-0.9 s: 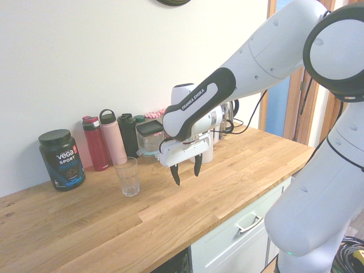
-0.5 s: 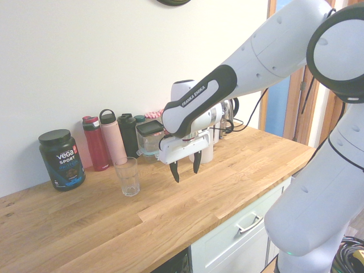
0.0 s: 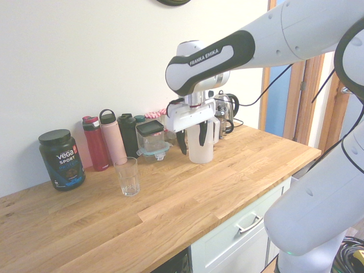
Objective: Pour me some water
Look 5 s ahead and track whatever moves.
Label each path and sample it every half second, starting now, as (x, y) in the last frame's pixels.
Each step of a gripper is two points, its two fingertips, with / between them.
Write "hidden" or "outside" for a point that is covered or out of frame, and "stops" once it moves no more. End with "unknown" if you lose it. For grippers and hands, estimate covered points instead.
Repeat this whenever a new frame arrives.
translucent pitcher with blue lid: (201, 135) (201, 135) (201, 135) (201, 135) (201, 135) (201, 135) (200, 135) (193, 136) (181, 145) (170, 154) (161, 160)
robot gripper: (185, 155)/(202, 146) (199, 126)/(214, 119) (211, 127)/(225, 120) (207, 134)/(221, 127) (209, 134)/(219, 128) (213, 133)/(218, 130) (212, 132)/(217, 129) (203, 129)/(209, 126) (192, 135)/(196, 132) (180, 140)/(183, 137) (171, 144)/(173, 141)

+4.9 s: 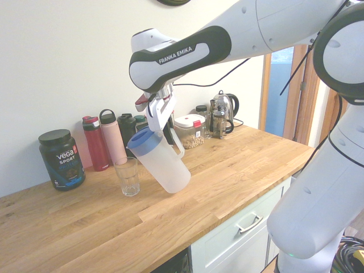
translucent pitcher with blue lid: (161, 160) (160, 160) (160, 159) (161, 156) (159, 159) (160, 159) (160, 149) (159, 139) (172, 138) (188, 139) (190, 140)
robot gripper: (171, 144)/(174, 141) (169, 143)/(172, 140) (167, 142)/(170, 138) (166, 139)/(169, 136) (164, 140)/(167, 137) (164, 141)/(167, 138) (166, 133)/(169, 129) (169, 124)/(172, 121) (183, 126)/(187, 123) (200, 130)/(205, 128) (202, 133)/(209, 130)

